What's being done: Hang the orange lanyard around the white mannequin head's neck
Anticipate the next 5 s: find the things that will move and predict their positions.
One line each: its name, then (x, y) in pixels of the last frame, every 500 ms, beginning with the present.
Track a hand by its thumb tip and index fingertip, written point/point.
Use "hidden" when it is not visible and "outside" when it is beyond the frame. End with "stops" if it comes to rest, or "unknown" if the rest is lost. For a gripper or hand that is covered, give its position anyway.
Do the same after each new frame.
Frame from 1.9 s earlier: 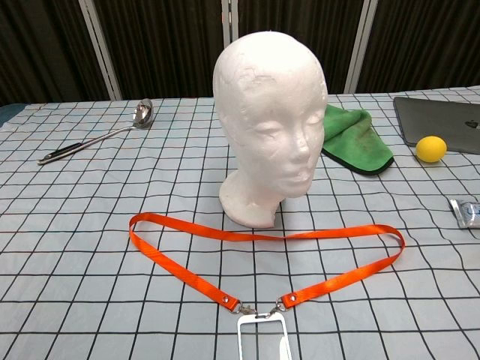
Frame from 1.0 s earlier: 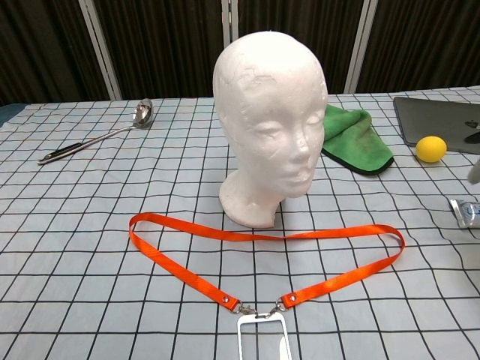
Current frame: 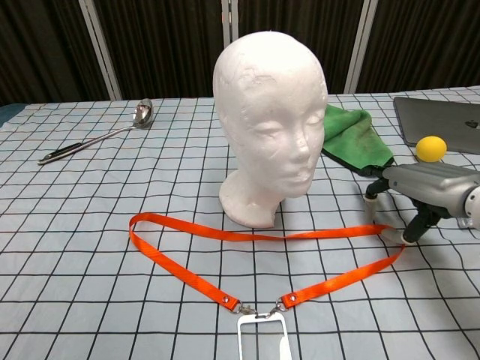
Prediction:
orange lanyard with badge holder: (263, 264) (264, 264) (264, 264) (267, 265) (268, 266) (269, 267) (269, 268) (269, 267) (271, 268) (277, 250) (289, 200)
left robot hand: outside outside outside (37, 182)/(65, 140) (129, 197)/(145, 174) (159, 218)/(167, 207) (161, 224)/(166, 218) (162, 216)/(164, 213) (155, 201)/(158, 198) (149, 162)/(154, 158) (147, 102)/(152, 97)
right robot hand: (383, 232)/(371, 221) (385, 232)/(378, 223) (385, 230)/(380, 222) (397, 228)/(393, 223) (397, 232)/(392, 226) (390, 234)/(384, 227) (388, 234)/(383, 227) (391, 235)/(386, 229) (402, 231)/(395, 228) (417, 189)/(409, 188) (410, 85)/(402, 84)

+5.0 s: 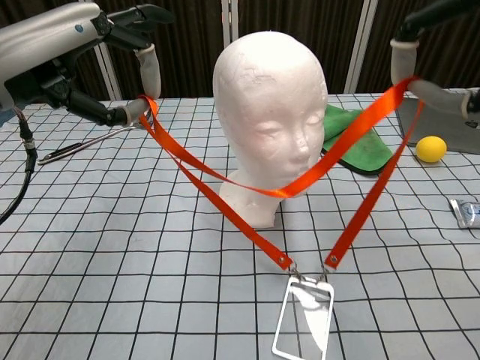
orange lanyard with badge holder: (289, 200) (281, 130) (266, 99) (244, 94) (244, 176) (246, 201) stops
left robot hand: (147, 102)/(152, 97) (148, 55)/(151, 52) (146, 35)/(148, 31) (149, 47)/(157, 35) (142, 78)/(140, 16) (101, 74)/(107, 1) (4, 11)/(7, 0) outside outside outside outside
right robot hand: (410, 85)/(402, 84) (414, 0)/(401, 0) (397, 0)/(386, 0) (371, 0)/(364, 0) (377, 0)/(375, 0) (437, 11)/(450, 0) outside (478, 214)/(447, 174) (406, 212)/(337, 198) (353, 219)/(298, 209) (349, 231)/(298, 221)

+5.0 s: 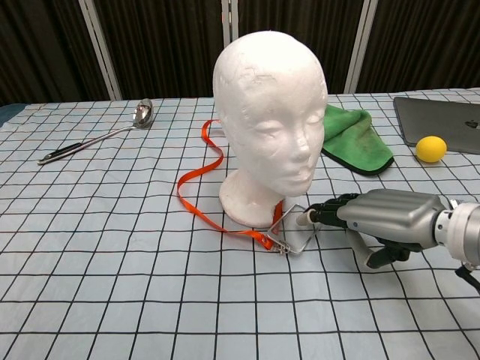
orange lanyard with badge holder: (246, 202) (248, 207) (257, 224) (264, 248) (266, 255) (266, 255) (270, 258) stops
right robot hand: (349, 231)/(298, 221) (359, 245)/(304, 237) (392, 282)/(327, 274) (407, 343)/(335, 326) (406, 323)/(327, 310) (385, 272)/(318, 263) (400, 277)/(343, 282) (430, 302)/(361, 303) (444, 332)/(369, 332) (422, 301)/(350, 303) (406, 302)/(340, 307)

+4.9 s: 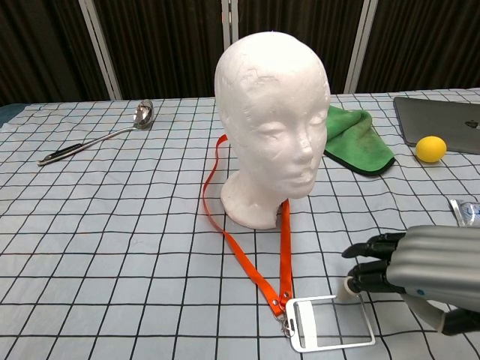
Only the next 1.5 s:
right robot hand: (402, 295)/(338, 299) (420, 332)/(349, 337) (434, 318)/(357, 319) (471, 207)/(430, 179)

